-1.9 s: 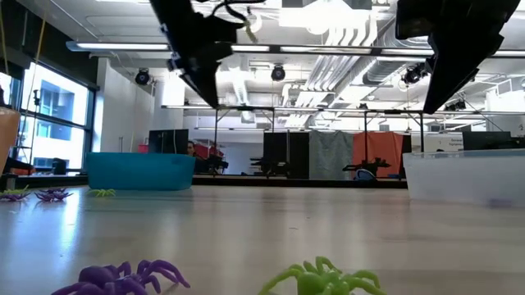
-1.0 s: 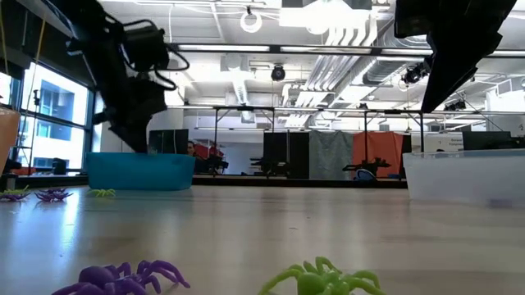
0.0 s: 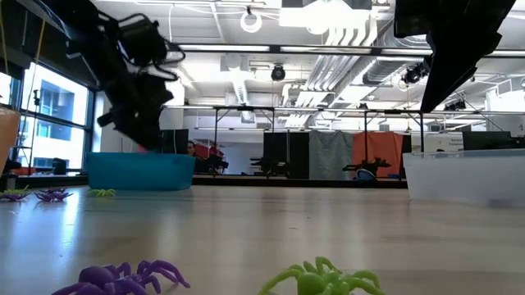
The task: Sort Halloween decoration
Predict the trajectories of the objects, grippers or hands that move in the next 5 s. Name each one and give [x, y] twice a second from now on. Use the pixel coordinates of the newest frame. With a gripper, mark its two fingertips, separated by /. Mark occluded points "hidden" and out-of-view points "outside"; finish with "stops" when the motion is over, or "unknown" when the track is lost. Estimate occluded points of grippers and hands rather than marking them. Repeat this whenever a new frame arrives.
small purple toy spider: [53, 193] [53, 193] [53, 193] [53, 193] [53, 193] [53, 193] [62, 193] [69, 193] hidden hidden [251, 39]
robot's left gripper: [155, 147]/[163, 145] [145, 84]/[153, 79] [67, 104]/[78, 101] [28, 143]/[45, 149] [41, 173]/[59, 178] [51, 192]/[70, 196] [59, 196]/[65, 197] [63, 196]/[63, 196] [114, 150]/[114, 150] [225, 34]/[225, 34] [260, 48]/[260, 48]
robot's right gripper: [427, 106]/[425, 112] [427, 106]/[425, 112] [424, 104]/[423, 111] [424, 103]/[422, 111] [424, 103]/[422, 111] [424, 103]/[422, 111] [424, 103]/[422, 111] [424, 103]/[422, 111] [423, 103]/[422, 110] [423, 102]/[421, 110] [414, 102]/[413, 109]

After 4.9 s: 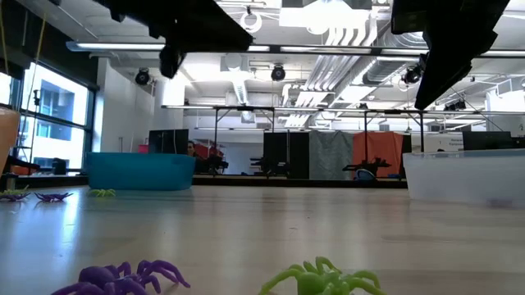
robot's left gripper: [250, 44]/[250, 44] [277, 56]/[277, 56] [295, 20]/[295, 20] [297, 25]/[297, 25] [297, 27]/[297, 27] [298, 29]/[298, 29] [297, 33]/[297, 33] [299, 29]/[299, 29] [301, 24]/[301, 24] [299, 27]/[305, 17] [298, 33]/[306, 19]
robot's right gripper: [420, 102]/[418, 110] [372, 80]/[376, 91] [343, 59]/[349, 73] [345, 67]/[353, 81] [313, 4]/[315, 25] [297, 13]/[300, 33] [289, 4]/[290, 25] [289, 6]/[290, 26] [289, 14]/[289, 16] [289, 15]/[289, 15] [349, 69]/[349, 69]

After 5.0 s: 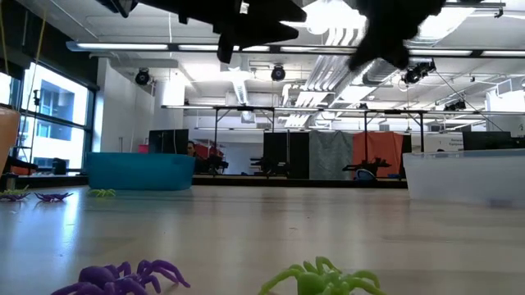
robot's left gripper: [298, 33]/[306, 19] [295, 44]/[303, 30] [294, 47]/[302, 34] [287, 65]/[295, 55] [287, 72]/[294, 63] [287, 68]/[294, 57] [287, 67]/[294, 55] [286, 69]/[293, 58] [284, 71]/[292, 61] [284, 71]/[292, 61] [299, 60]/[306, 47]
robot's right gripper: [349, 69]/[349, 69] [485, 142]/[485, 142] [482, 152]/[484, 153] [464, 46]/[468, 62] outside outside outside outside outside outside [425, 68]/[425, 68]

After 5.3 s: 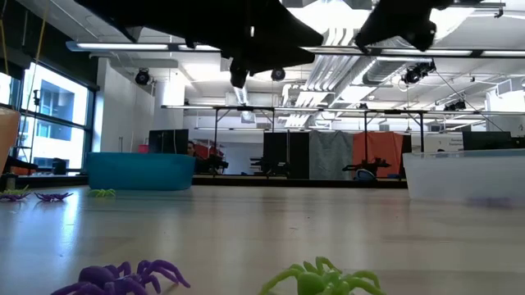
black toy spider: [361, 46] [331, 36] [323, 38] [316, 40] [314, 39] [314, 34] hidden hidden hidden hidden hidden
robot's left gripper: [314, 58]/[321, 43] [317, 50]/[324, 34] [315, 54]/[322, 41] [315, 55]/[322, 41] [315, 56]/[322, 43] [319, 46]/[325, 31] [331, 23]/[336, 10] [332, 29]/[334, 24] [332, 27]/[334, 21] [331, 30]/[333, 25] [331, 33]/[332, 28]
robot's right gripper: [357, 45]/[357, 45] [327, 31]/[327, 31] [323, 28]/[323, 28] [309, 46]/[309, 46] [304, 36]/[304, 36] [304, 32]/[304, 32] [302, 27]/[302, 27] [304, 29]/[304, 29] [309, 22]/[309, 22] [310, 21]/[309, 23] [306, 27]/[306, 29]

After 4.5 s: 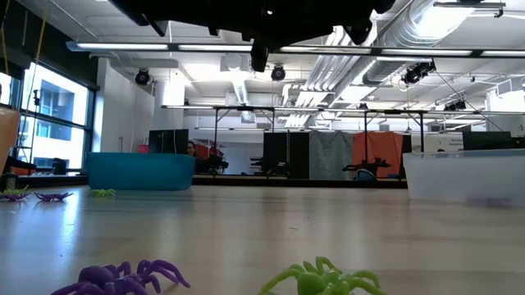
robot's left gripper: [331, 30]/[333, 25] [331, 33]/[332, 28] [325, 54]/[325, 53] [317, 68]/[317, 68] [152, 31]/[152, 31] outside outside outside outside outside [130, 116]/[112, 88]
robot's right gripper: [310, 21]/[309, 23] [306, 27]/[306, 29] [298, 25]/[298, 29] [297, 33]/[297, 40] [297, 40]/[297, 44] stops

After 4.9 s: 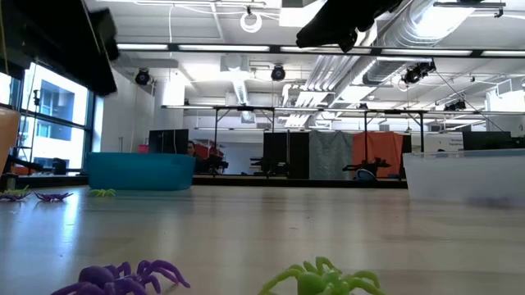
purple toy spider: [121, 283] [121, 283] [121, 283] [121, 283] [152, 278] [176, 277] [177, 279] [177, 279] [177, 279] [173, 272] [165, 260]
robot's left gripper: [112, 95]/[94, 65] [138, 173]/[103, 147] [167, 210]/[100, 228] [124, 292]/outside outside outside [162, 218]/[162, 218] [189, 199]/[145, 206] [216, 244]/[175, 275] outside outside

